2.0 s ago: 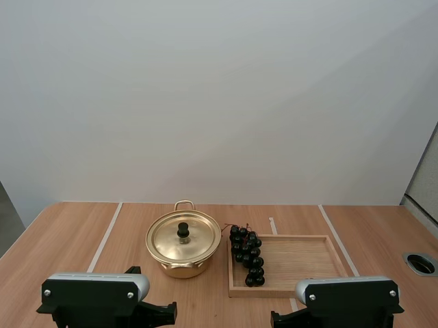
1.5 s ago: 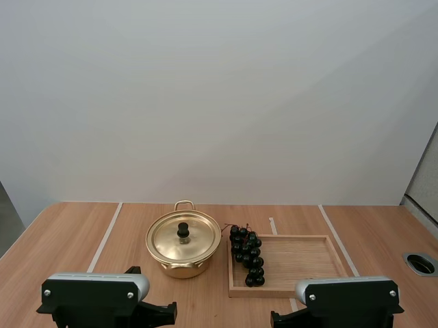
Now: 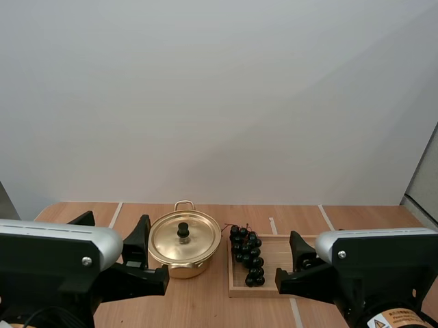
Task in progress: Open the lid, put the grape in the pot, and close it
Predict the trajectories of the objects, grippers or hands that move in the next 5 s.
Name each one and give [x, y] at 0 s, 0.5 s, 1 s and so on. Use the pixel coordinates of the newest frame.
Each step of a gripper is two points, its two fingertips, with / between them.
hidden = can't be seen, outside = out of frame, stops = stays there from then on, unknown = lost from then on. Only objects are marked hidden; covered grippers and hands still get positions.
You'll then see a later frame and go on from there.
gold pot lid with black knob: [183, 236] [183, 236] [183, 236] [183, 236] [183, 237] [182, 237] [182, 211] [177, 156] [164, 117] [164, 119] [164, 120]
robot's left gripper: [91, 221]/[145, 225] [111, 220]/[158, 228] [144, 209]/[177, 224] [166, 222]/[191, 238] [174, 217]/[197, 230] [177, 222]/[193, 231] [184, 212]/[193, 217] [181, 137]/[192, 143] [162, 100]/[175, 109] stops
robot's right gripper: [293, 240]/[340, 239] [277, 252]/[319, 252] [264, 252]/[300, 253] [263, 252]/[300, 253] [263, 252]/[300, 253] [264, 250]/[300, 251] [262, 249]/[298, 250] [249, 237]/[283, 235] [227, 249]/[259, 242] [236, 253]/[265, 248] [236, 262]/[264, 257]

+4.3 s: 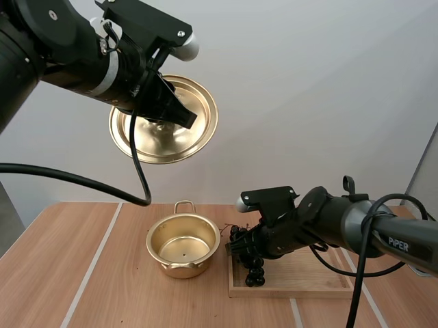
gold pot lid with black knob: [164, 119] [164, 120] [164, 122] [148, 82] [133, 42] [122, 40] [118, 40] [118, 42] stops
bunch of dark grapes: [248, 254] [248, 254] [249, 254] [233, 230] [218, 207] [199, 223] [189, 232] [186, 238] [183, 244] stops
robot's left gripper: [162, 102]/[175, 110] [162, 103]/[175, 111] [162, 104]/[175, 113] [155, 85]/[170, 94] [124, 14]/[146, 28] [111, 10]/[134, 26] [111, 10]/[134, 26] [111, 10]/[134, 26] [112, 14]/[134, 30] stops
robot's right gripper: [233, 252]/[263, 246] [236, 254]/[264, 249] [241, 265]/[260, 261] [242, 250]/[261, 246] [214, 213]/[232, 207] [184, 231]/[202, 222] [183, 235]/[199, 226] [183, 238]/[199, 229] [178, 243]/[203, 229] [185, 213]/[191, 210] [189, 224]/[189, 224]

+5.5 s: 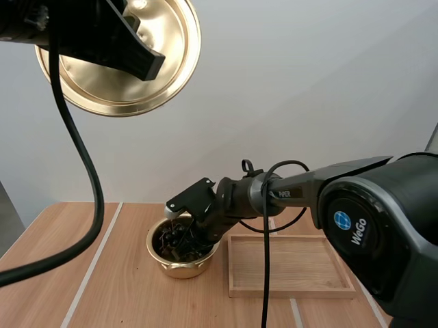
gold pot lid with black knob: [118, 44] [118, 45] [118, 45] [118, 45] [118, 45] [128, 68] [155, 127] [173, 188] [179, 222] [181, 233] [181, 236]
robot's left gripper: [111, 14]/[134, 30] [111, 15]/[134, 31] [111, 15]/[134, 31] [111, 15]/[134, 31] [111, 15]/[134, 31] [112, 16]/[134, 32] [155, 97]/[167, 107] [175, 178]/[183, 186] [183, 210]/[191, 217] [184, 222]/[191, 229] [185, 223]/[191, 230]
robot's right gripper: [196, 243]/[196, 243] [196, 236]/[196, 236] [195, 220]/[195, 220] [197, 247]/[197, 247] [195, 215]/[195, 215] [235, 217]/[235, 217] [274, 247]/[274, 247] [283, 264]/[283, 264] stops

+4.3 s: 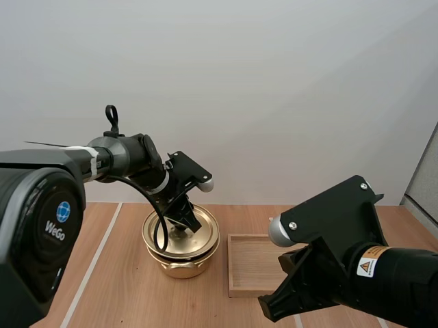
robot's left gripper: [184, 218]/[191, 225] [185, 223]/[191, 230] [185, 225]/[192, 232] [183, 222]/[201, 240] [178, 191]/[200, 214] [173, 181]/[176, 184] [160, 192]/[160, 192] [140, 210]/[140, 210] [134, 207]/[134, 207] [135, 231]/[135, 231] [136, 256]/[136, 256]
robot's right gripper: [282, 264]/[282, 264] [283, 264]/[283, 264] [283, 264]/[283, 264] [283, 264]/[283, 264] [282, 256]/[282, 256] [282, 255]/[282, 255] [285, 227]/[285, 227] [339, 194]/[339, 194] [341, 212]/[341, 212] [321, 258]/[321, 258] [319, 270]/[319, 270]

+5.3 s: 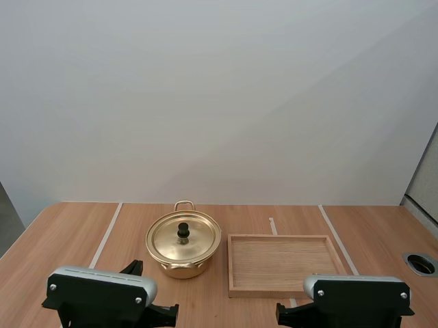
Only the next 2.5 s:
robot's right gripper: [319, 285]/[319, 285] [319, 289]/[319, 289] [319, 290]/[319, 290] [311, 290]/[311, 290] stops

